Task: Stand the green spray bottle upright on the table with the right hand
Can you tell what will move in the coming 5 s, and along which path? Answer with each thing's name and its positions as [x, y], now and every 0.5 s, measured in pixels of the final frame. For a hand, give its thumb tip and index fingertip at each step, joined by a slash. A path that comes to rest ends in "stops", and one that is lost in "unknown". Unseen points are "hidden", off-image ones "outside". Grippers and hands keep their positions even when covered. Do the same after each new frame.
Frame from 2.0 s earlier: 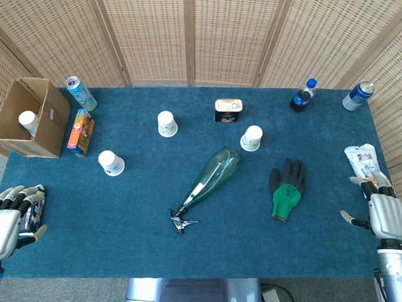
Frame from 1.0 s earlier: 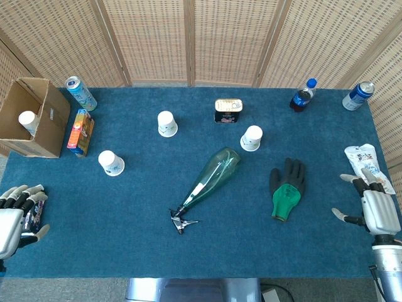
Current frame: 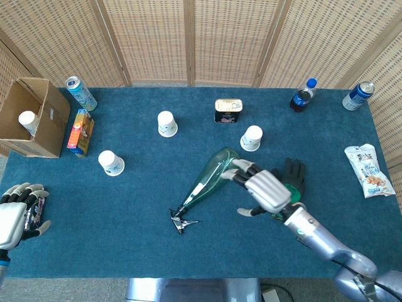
green spray bottle: [209, 183] [209, 183] [209, 183] [210, 183] [212, 185] [216, 189] [216, 188] [227, 167] [241, 160] [243, 155] [248, 155]
left robot hand: [50, 221]/[49, 194] [48, 221]/[46, 194] [45, 222]/[44, 194] [43, 223]/[43, 196] [41, 225]/[40, 198] [41, 225]/[39, 199] [41, 223]/[40, 196] [48, 223]/[46, 196] [50, 222]/[49, 194] stops
right robot hand: [238, 210]/[221, 176] [211, 216]/[188, 189] [204, 213]/[181, 190] [201, 213]/[179, 193] [201, 214]/[182, 197] [196, 214]/[183, 200] [190, 206]/[183, 193] [207, 166]/[209, 148] [229, 147]/[236, 128] [237, 143]/[245, 124] [243, 146]/[254, 128]

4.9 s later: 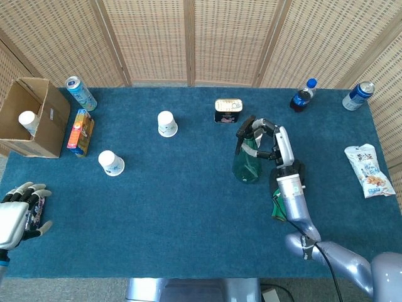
green spray bottle: [247, 154] [252, 157] [254, 160] [257, 161] [257, 162] stops
left robot hand: [51, 222]/[51, 193] [52, 222]/[52, 193] [53, 223]/[53, 194] [55, 223]/[55, 194] [55, 223]/[56, 194] [57, 223]/[58, 194] [58, 223]/[59, 193] [58, 223]/[60, 193] [60, 223]/[62, 192] [61, 223]/[63, 192] [59, 223]/[60, 192]
right robot hand: [242, 145]/[252, 127] [247, 148]/[258, 131] [252, 154]/[263, 137] [259, 156]/[271, 138] [258, 157]/[270, 140] [259, 159]/[263, 138] [256, 157]/[261, 137] [256, 158]/[261, 134] [258, 160]/[264, 130] [272, 161]/[279, 130] [291, 166]/[297, 140]

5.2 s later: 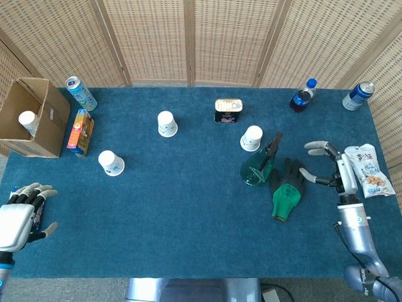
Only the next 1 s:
left robot hand: [57, 223]/[57, 193] [43, 234]/[39, 204] [35, 241]/[30, 212]
right robot hand: [300, 169]/[305, 146] [324, 180]/[330, 165] [345, 194]/[351, 177]

